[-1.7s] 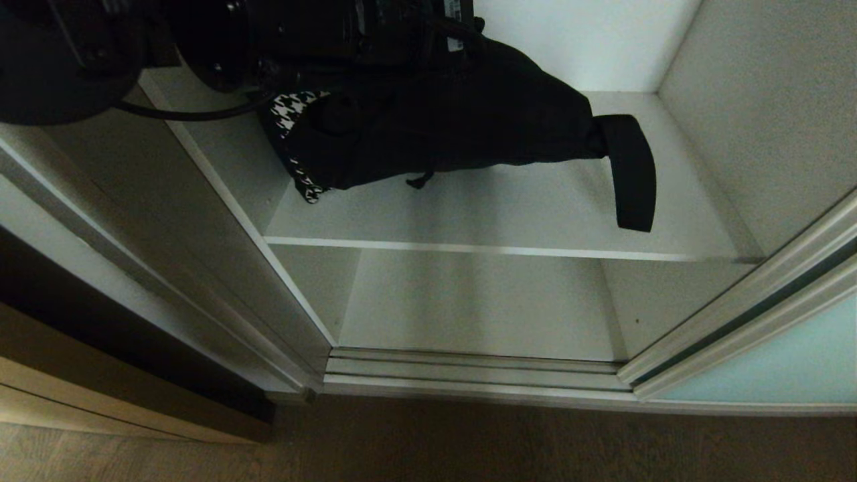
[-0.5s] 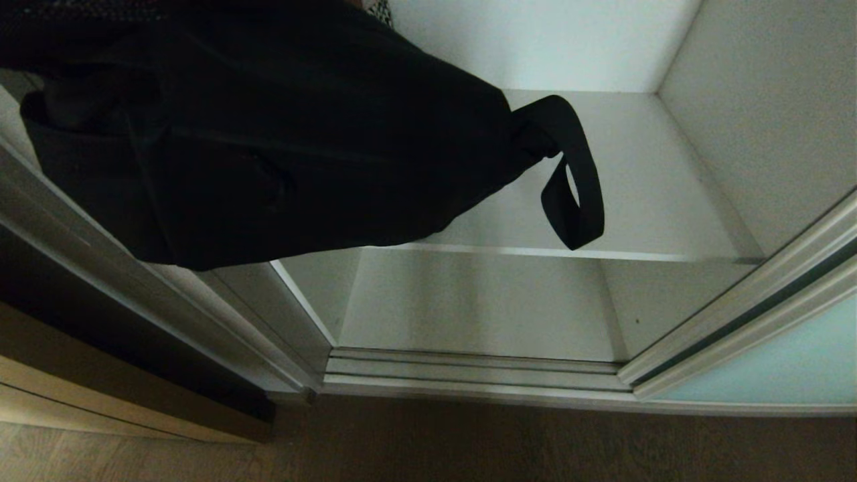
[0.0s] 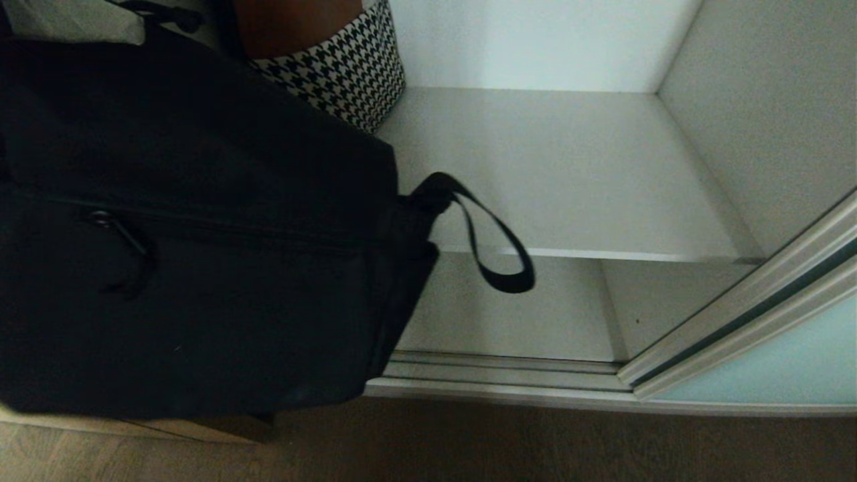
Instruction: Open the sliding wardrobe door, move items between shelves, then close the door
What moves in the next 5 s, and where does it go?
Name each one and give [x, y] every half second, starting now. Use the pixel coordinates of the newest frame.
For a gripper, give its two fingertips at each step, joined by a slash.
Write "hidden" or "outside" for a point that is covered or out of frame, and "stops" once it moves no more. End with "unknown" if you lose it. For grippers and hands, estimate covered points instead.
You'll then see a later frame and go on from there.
black fabric bag: [188, 238] [167, 248] [151, 269] [153, 311] [175, 341] [210, 341] [241, 347] [222, 357] [197, 371] [252, 365] [351, 381]
gripper: [143, 32]/[141, 16] [83, 35]/[81, 20] [58, 59]/[56, 44] [95, 139]/[92, 124] [140, 220]/[137, 207] [181, 258]/[178, 245] [217, 296]/[213, 284] [167, 324]/[164, 310] [88, 386]/[87, 372] [195, 380]/[195, 367] [323, 373]/[324, 361]

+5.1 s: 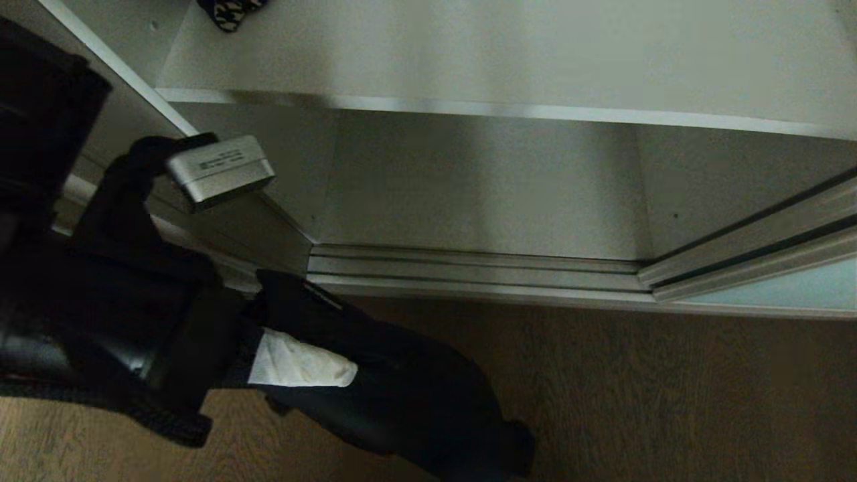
black fabric bag: [382, 388] [426, 388] [428, 392] [448, 345] [442, 356] [445, 320] [441, 301] [434, 290] [427, 280] [424, 272] [423, 268]
gripper: [356, 372]/[358, 360] [430, 385]/[433, 374] [475, 369]/[476, 358] [502, 328]/[502, 319] [506, 315]/[505, 305] [502, 288]/[500, 278] [486, 266]/[483, 257] [464, 247]/[459, 238] [442, 227]/[436, 219] [433, 212]/[425, 205] [429, 204]/[421, 198]

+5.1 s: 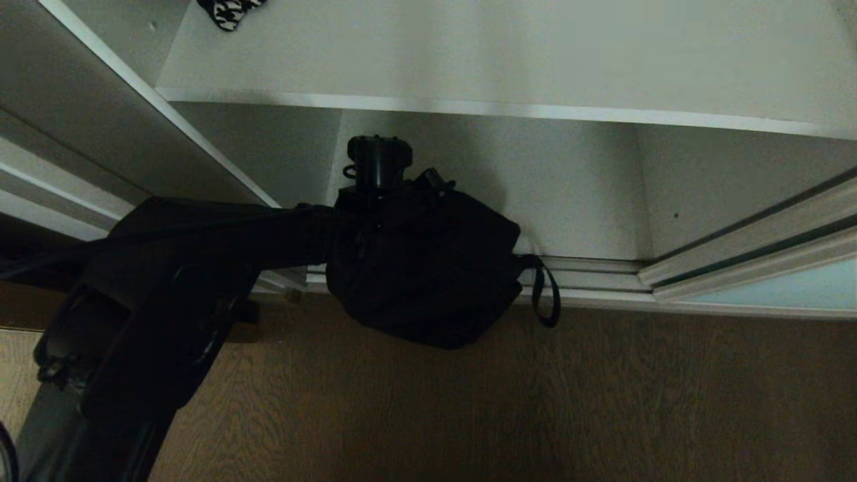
black fabric bag: [423, 268] [427, 267] [432, 266] [434, 276] [432, 290] [426, 281] [418, 266] [408, 246] [402, 241] [398, 237] [393, 229]
gripper: [428, 204]/[420, 197] [429, 202]/[421, 195] [429, 200]/[421, 194] [429, 203]/[421, 196] [428, 205]/[420, 198] [425, 190]/[417, 184] [419, 175]/[411, 168] [412, 158]/[404, 151] [406, 153]/[398, 146] [402, 150]/[394, 143] [396, 145]/[388, 139]

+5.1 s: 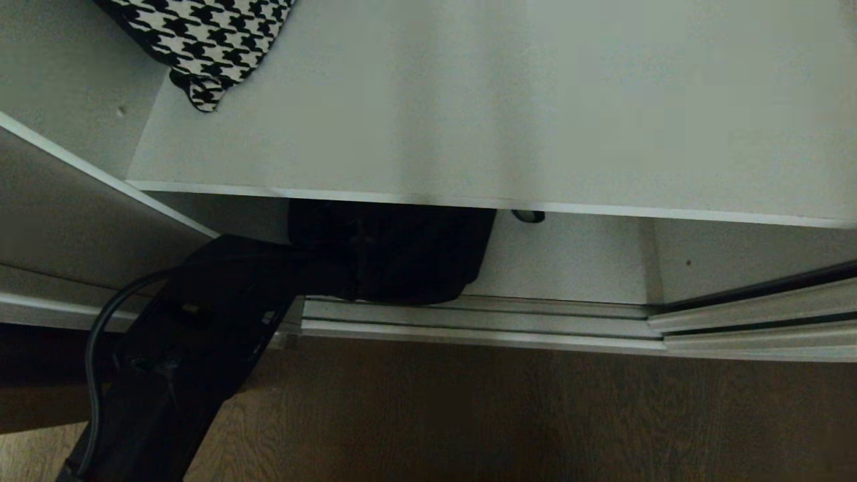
gripper: [395, 145]/[387, 138] [396, 146]/[388, 139] [395, 146]/[386, 139] [401, 147]/[392, 140] [413, 151]/[405, 144] [424, 156]/[416, 149] [427, 160]/[416, 151] [428, 164]/[410, 150] [428, 168]/[393, 145] [428, 173]/[381, 146] [428, 178]/[377, 149]

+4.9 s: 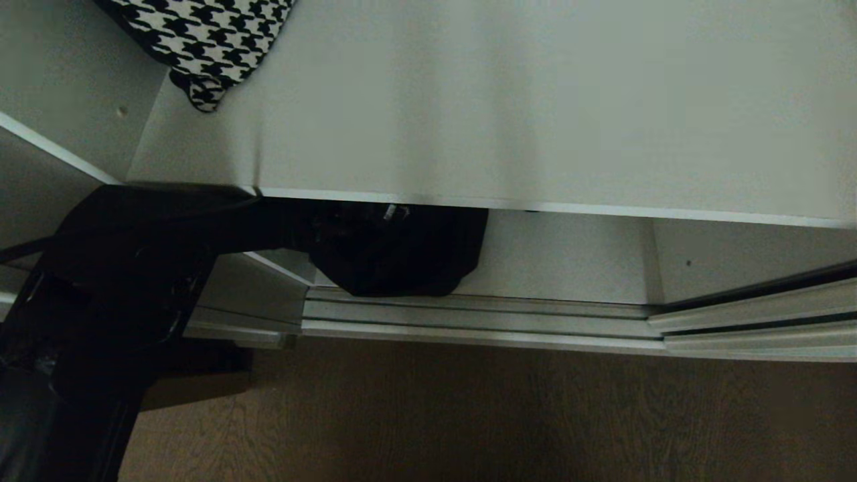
gripper: [428, 178]/[378, 149] [425, 180]/[374, 151] [439, 194]/[388, 165] [451, 227]/[402, 195] [445, 291]/[396, 261] [412, 401]/[362, 381] [355, 481]/[305, 469] [229, 474]/[188, 471] [124, 435]/[107, 481] [83, 409]/[61, 481] [41, 400]/[13, 481]

